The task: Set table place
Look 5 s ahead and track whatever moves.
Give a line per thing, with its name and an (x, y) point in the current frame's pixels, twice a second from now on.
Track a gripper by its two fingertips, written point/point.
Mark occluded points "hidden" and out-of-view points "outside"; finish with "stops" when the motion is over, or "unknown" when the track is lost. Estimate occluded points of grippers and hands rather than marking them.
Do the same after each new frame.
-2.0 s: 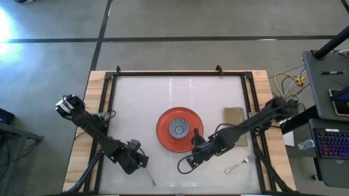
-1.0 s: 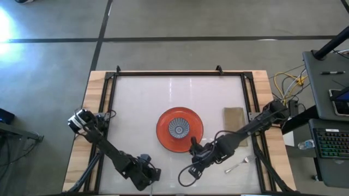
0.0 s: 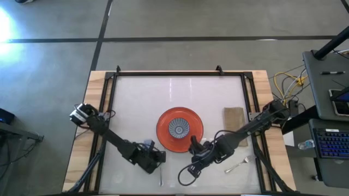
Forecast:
metal spoon: (161, 170) (166, 163) (167, 164) (167, 164) (169, 164) (170, 164) (172, 160) (175, 158) stops
robot's left gripper: (158, 156)/(158, 156) (164, 150)/(164, 150) (165, 150)/(165, 150) (165, 150)/(165, 150) (166, 151)/(166, 151) (167, 150)/(167, 150) (167, 150)/(167, 150) (163, 157)/(163, 157) (160, 155)/(160, 155) (161, 151)/(161, 151) (162, 150)/(162, 150)
robot's right gripper: (192, 164)/(193, 163) (183, 169)/(184, 168) (178, 173)/(179, 172) (174, 175)/(176, 172) (173, 174)/(176, 171) (175, 174)/(177, 171) (174, 165)/(176, 162) (186, 159)/(188, 155) (191, 156)/(191, 156) (190, 158)/(190, 158) (186, 158)/(186, 158)

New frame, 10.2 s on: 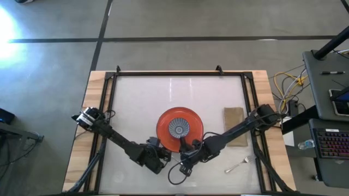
metal spoon: (172, 157) (172, 157) (172, 157) (172, 158) (173, 161) (173, 165) (172, 168) (172, 168) (172, 167) (172, 167) (169, 170)
robot's left gripper: (164, 150)/(164, 150) (164, 150)/(164, 150) (166, 150)/(166, 150) (167, 150)/(167, 150) (169, 153)/(169, 153) (169, 153)/(169, 153) (162, 155)/(162, 155) (162, 154)/(162, 154) (160, 155)/(160, 155) (157, 156)/(157, 156) (156, 155)/(156, 155)
robot's right gripper: (183, 162)/(185, 159) (184, 159)/(185, 157) (184, 159)/(184, 159) (181, 166)/(181, 166) (178, 174)/(178, 174) (175, 173)/(175, 172) (173, 168)/(173, 168) (172, 160)/(172, 160) (172, 168)/(172, 168) (176, 171)/(176, 171) (173, 175)/(173, 175)

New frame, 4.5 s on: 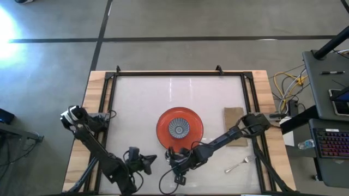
metal spoon: (172, 167) (169, 170) (165, 169) (161, 167) stops
robot's left gripper: (157, 156)/(157, 156) (156, 155)/(156, 155) (156, 156)/(156, 156) (152, 154)/(152, 154) (146, 149)/(146, 149) (147, 151)/(147, 151) (147, 152)/(147, 152) (148, 152)/(148, 152) (145, 182)/(145, 182) (147, 194)/(147, 194) (146, 180)/(146, 180)
robot's right gripper: (176, 171)/(176, 171) (173, 175)/(173, 175) (161, 175)/(161, 175) (154, 167)/(154, 167) (159, 160)/(159, 160) (164, 154)/(164, 154) (168, 155)/(168, 155) (172, 160)/(172, 160) stops

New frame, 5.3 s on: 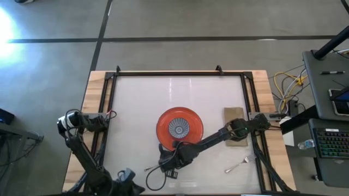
metal spoon: (160, 164) (159, 164) (159, 164) (159, 164) (159, 164) (159, 164) (159, 164) (159, 164) (159, 162) (160, 147) (163, 140)
robot's left gripper: (145, 190)/(145, 190) outside (141, 186)/(142, 187) (139, 172)/(143, 174) (145, 167)/(148, 167) (144, 170)/(147, 170) (145, 170)/(146, 170) (146, 169)/(147, 169) (147, 167)/(147, 167) (148, 157)/(148, 157) (151, 141)/(151, 141)
robot's right gripper: (172, 162)/(172, 162) (172, 161)/(172, 161) (172, 161)/(172, 161) (172, 162)/(172, 162) (172, 161)/(172, 161) (171, 161)/(171, 161) (171, 161)/(171, 161) (170, 162)/(170, 161) (167, 154)/(167, 154) (182, 131)/(182, 131) (198, 123)/(198, 123)

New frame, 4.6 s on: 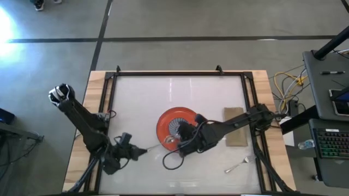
metal spoon: (160, 144) (164, 139) (169, 134) (172, 131) stops
robot's left gripper: (147, 152)/(147, 152) (152, 140)/(152, 140) (156, 132)/(156, 132) (164, 134)/(164, 134) (163, 133)/(163, 133) (163, 130)/(163, 130) (163, 130)/(165, 130) (162, 129)/(164, 128) (161, 129)/(163, 128) (159, 130)/(161, 129) (154, 128)/(156, 128)
robot's right gripper: (185, 130)/(185, 130) (201, 122)/(201, 122) (204, 126)/(204, 126) stops

